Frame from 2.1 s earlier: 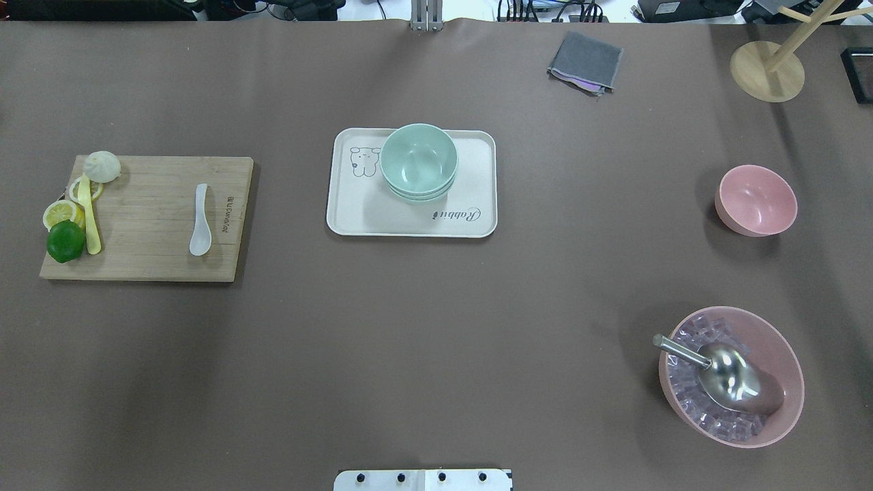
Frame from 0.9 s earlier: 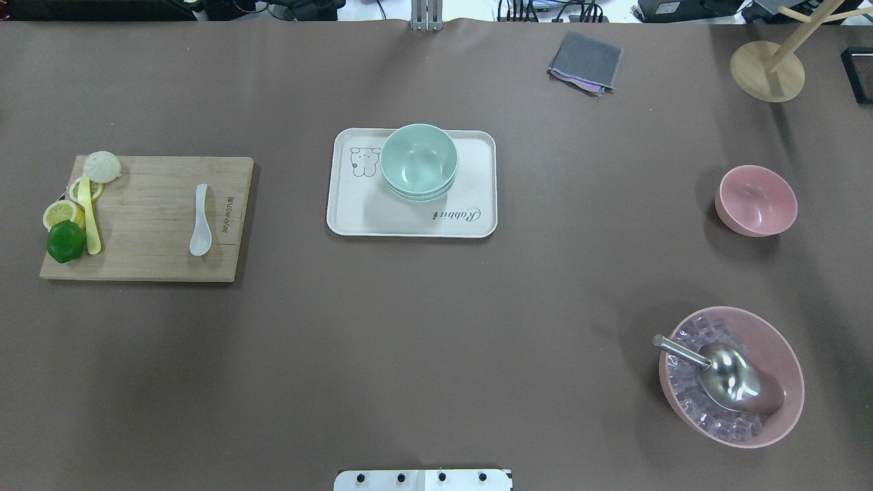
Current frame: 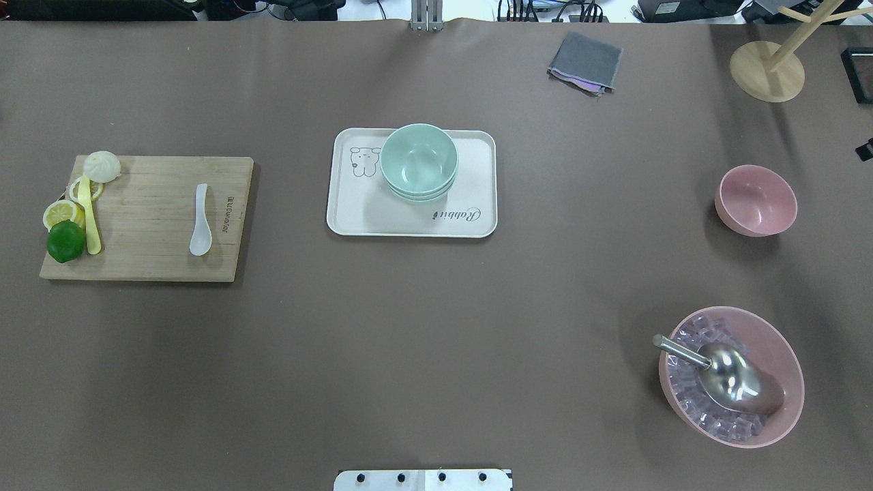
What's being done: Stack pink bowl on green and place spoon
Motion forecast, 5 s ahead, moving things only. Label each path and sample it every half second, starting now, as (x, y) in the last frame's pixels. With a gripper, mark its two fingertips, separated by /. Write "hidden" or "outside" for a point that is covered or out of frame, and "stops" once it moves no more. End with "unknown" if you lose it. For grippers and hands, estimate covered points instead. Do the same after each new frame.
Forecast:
small pink bowl: (756, 200) (756, 200) (756, 200) (756, 200) (756, 201) (707, 173) (557, 127) (457, 124) (406, 133) (412, 147) (416, 155)
robot's right gripper: (866, 157)/outside (787, 192)/(828, 175) (787, 197)/(823, 187) (786, 203)/(811, 196) (792, 200)/(799, 198) (751, 160)/(753, 160) (594, 131)/(597, 131) (479, 121)/(482, 122) (445, 143)/(448, 144) (453, 156)/(456, 156) (457, 162)/(459, 163)

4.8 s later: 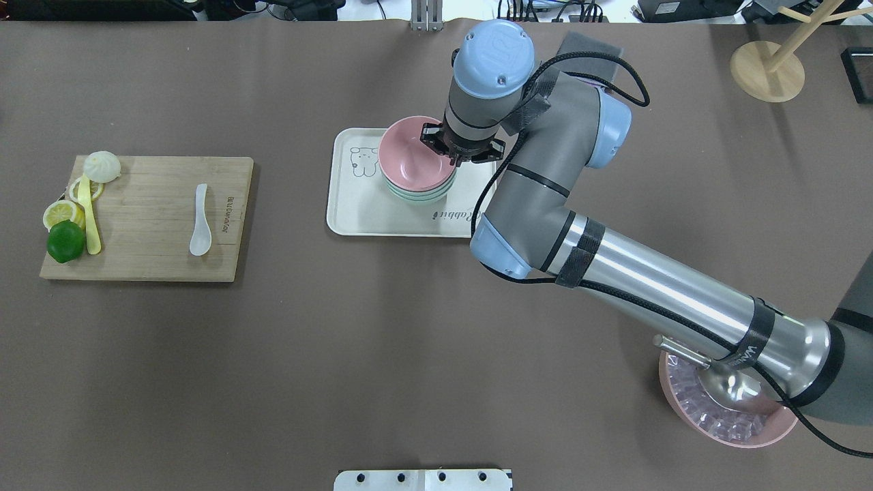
white soup spoon: (201, 224) (201, 224) (201, 224) (201, 224) (201, 224) (201, 224) (201, 224) (201, 224) (202, 224) (204, 221) (238, 199)
robot's left gripper: outside outside outside outside/(18, 125) (93, 157)/(145, 152) (158, 184)/(207, 178) (180, 194)/(215, 191) (192, 202)/(219, 200) (198, 203)/(215, 202) (205, 200)/(213, 200) (231, 179)/(240, 178)
robot's right gripper: (457, 161)/(459, 162) (455, 162)/(459, 163) (459, 136)/(500, 145) (540, 99)/(591, 104) (677, 89)/(727, 87) (790, 115)/(842, 110) (826, 133)/outside (830, 134)/outside (832, 133)/outside (834, 134)/outside (852, 158)/outside

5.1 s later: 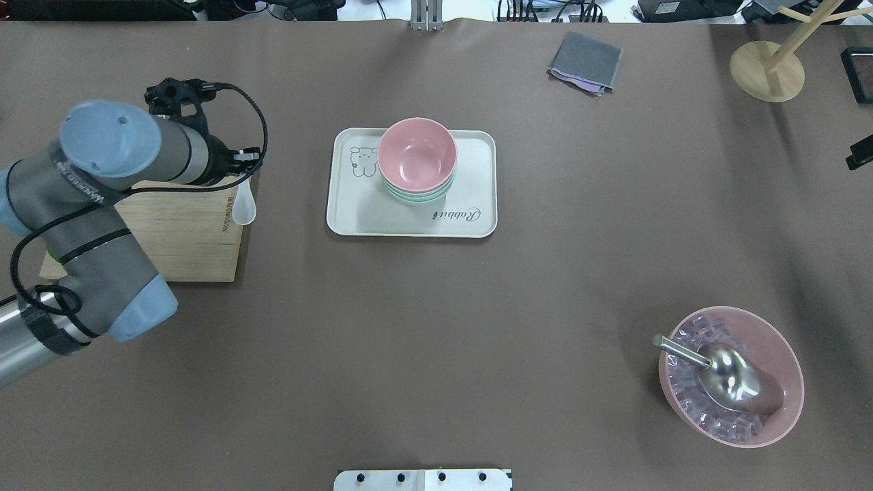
white soup spoon: (245, 194) (321, 153) (393, 148) (405, 154) stops
robot's left gripper: (244, 170)/(253, 169) (312, 134)/(321, 131) (386, 129)/(394, 126) (399, 141)/(407, 138) (391, 146)/(419, 136) (321, 142)/(376, 137) (117, 84)/(178, 106) outside outside outside outside
robot's right gripper: (861, 165)/outside outside outside outside outside outside outside outside outside stops

